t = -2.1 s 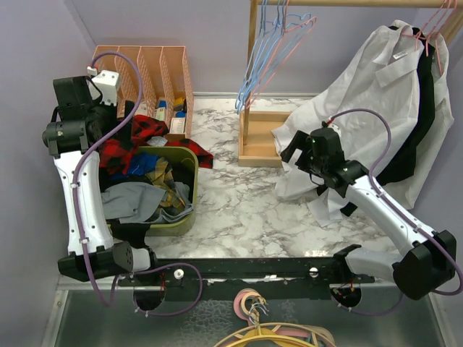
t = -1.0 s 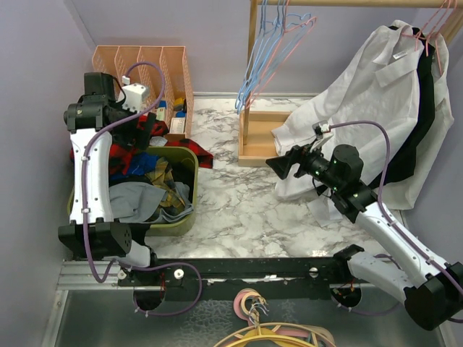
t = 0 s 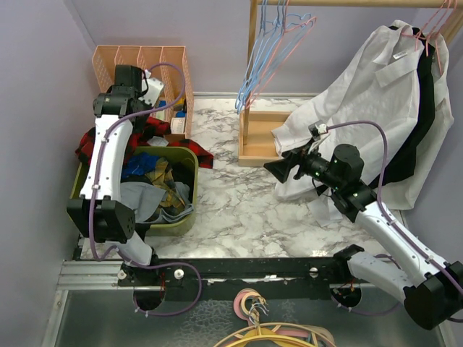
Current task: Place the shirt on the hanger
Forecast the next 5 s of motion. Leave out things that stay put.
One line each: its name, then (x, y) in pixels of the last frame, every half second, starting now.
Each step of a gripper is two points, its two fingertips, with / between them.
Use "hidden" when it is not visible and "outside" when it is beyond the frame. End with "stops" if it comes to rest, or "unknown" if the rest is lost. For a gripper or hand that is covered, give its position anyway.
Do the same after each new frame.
red and black plaid shirt: (139, 144) (158, 135) (165, 150) (186, 132) (209, 109) (243, 165) (261, 209) stops
robot's left gripper: (133, 127)/(134, 127) (133, 101)/(134, 101) (141, 112)/(141, 112) (144, 115)/(144, 116) (122, 72)/(123, 73) (203, 113)/(203, 114) (217, 138)/(217, 138) (220, 138)/(220, 139) (220, 140)/(220, 140) (222, 144)/(222, 144) (220, 145)/(221, 145)
robot's right gripper: (265, 164)/(281, 153) (241, 183)/(250, 157) (194, 182)/(203, 151) (198, 153)/(199, 152) (232, 76)/(233, 74) (245, 148)/(246, 147) (270, 167)/(274, 166) (277, 134)/(301, 123) (243, 175)/(257, 149) (232, 190)/(245, 163) (239, 170)/(243, 163)

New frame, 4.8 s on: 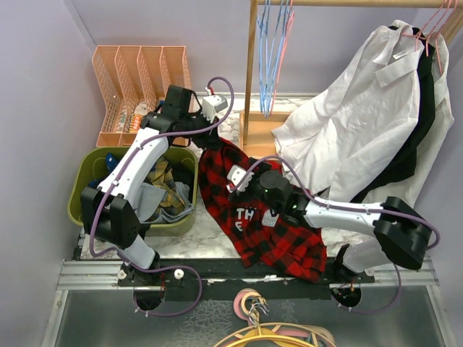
robot's left gripper: (222, 145)/(222, 145) (216, 143)/(216, 143) (218, 139)/(218, 140) (219, 140)/(219, 140) (219, 142)/(219, 142) (213, 136)/(222, 144) (205, 133)/(217, 144) (237, 169)/(239, 174) (247, 164)/(249, 167) (245, 162)/(245, 162) (240, 150)/(243, 158)
robot's right gripper: (235, 184)/(248, 160) (255, 147)/(256, 146) (249, 166)/(258, 152) (238, 181)/(251, 157) (244, 155)/(248, 149) (275, 135)/(276, 134) (276, 147)/(277, 146) (268, 153)/(269, 152) (268, 153)/(269, 152) (268, 154)/(269, 153) (268, 157)/(269, 156)

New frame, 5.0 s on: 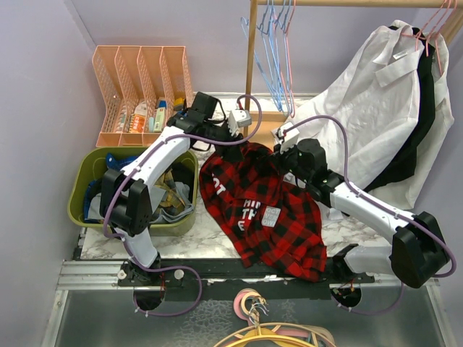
robot's left gripper: (240, 150)/(244, 159) (244, 163)/(246, 167) (241, 161)/(241, 161) (235, 149)/(235, 149) (234, 156)/(234, 156) (233, 157)/(233, 157) (233, 157)/(233, 157) (223, 142)/(223, 142) (205, 144)/(217, 162) (208, 150)/(221, 171) (224, 158)/(230, 169)
robot's right gripper: (268, 157)/(269, 156) (268, 157)/(269, 156) (268, 159)/(269, 158) (268, 159)/(269, 159) (268, 155)/(292, 141) (257, 168)/(273, 150) (259, 160)/(261, 157) (254, 170)/(254, 168) (260, 167)/(260, 166) stops

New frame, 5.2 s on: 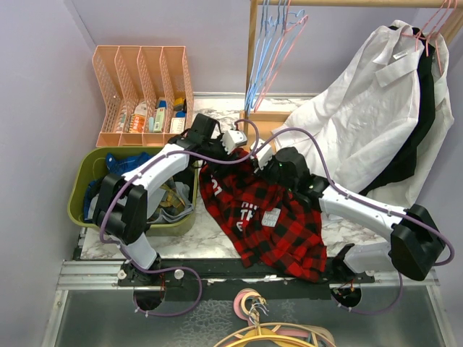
pink wire hanger: (282, 51) (282, 51) (284, 51) (283, 51) (283, 51) (284, 51) (287, 50) (290, 49) (297, 64) (311, 115) (312, 170)
robot's left gripper: (226, 161)/(231, 171) (229, 156)/(229, 156) (227, 158)/(227, 158) (225, 164)/(225, 164) (219, 162)/(219, 163) (218, 163)/(218, 163) (217, 162)/(218, 163) (217, 162)/(218, 163) (216, 162)/(216, 162) (214, 161)/(214, 161) (216, 144)/(217, 145)
robot's right gripper: (257, 166)/(258, 165) (259, 163)/(261, 161) (257, 150)/(280, 133) (265, 77)/(274, 77) (271, 66)/(277, 66) (269, 69)/(277, 70) (265, 70)/(275, 71) (279, 71)/(283, 71) (297, 66)/(298, 66) (315, 112)/(316, 112) (323, 196)/(324, 195)

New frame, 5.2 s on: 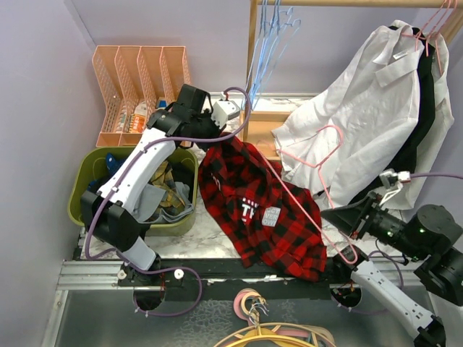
pink wire hanger: (310, 189) (285, 184) (264, 174) (257, 168) (247, 163) (243, 167) (241, 170) (241, 169) (237, 166) (228, 160) (233, 163)
robot's left gripper: (217, 144)/(217, 144) (222, 151)/(222, 151) (229, 160)/(229, 161) (237, 165)/(237, 166) (231, 171)/(231, 173) (225, 168)/(231, 183) (215, 129)/(223, 139) (213, 142)/(220, 148) (219, 147)/(220, 147) (226, 147)/(226, 147) (238, 143)/(238, 143)
robot's right gripper: (321, 211)/(321, 210) (292, 206)/(293, 205) (274, 185)/(275, 184) (263, 179)/(264, 178) (255, 173)/(256, 173) (255, 176)/(256, 176) (251, 180)/(251, 180) (250, 177)/(251, 177) (250, 178)/(251, 178) (236, 168)/(237, 167) (241, 167)/(242, 167)

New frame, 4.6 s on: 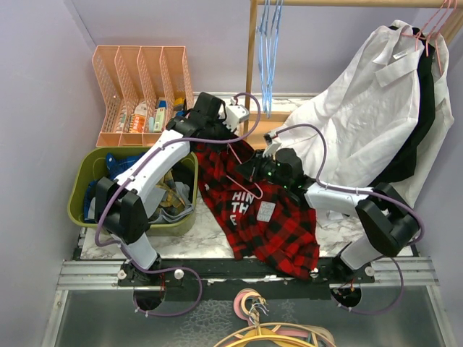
robot's left gripper: (226, 146)/(226, 146) (239, 142)/(240, 142) (241, 150)/(245, 160) (202, 137)/(205, 141) (209, 147)/(208, 154) (204, 129)/(201, 153) (207, 130)/(204, 141) (211, 136)/(207, 149) (216, 143)/(215, 146) (219, 150)/(218, 152) (225, 150)/(224, 154)

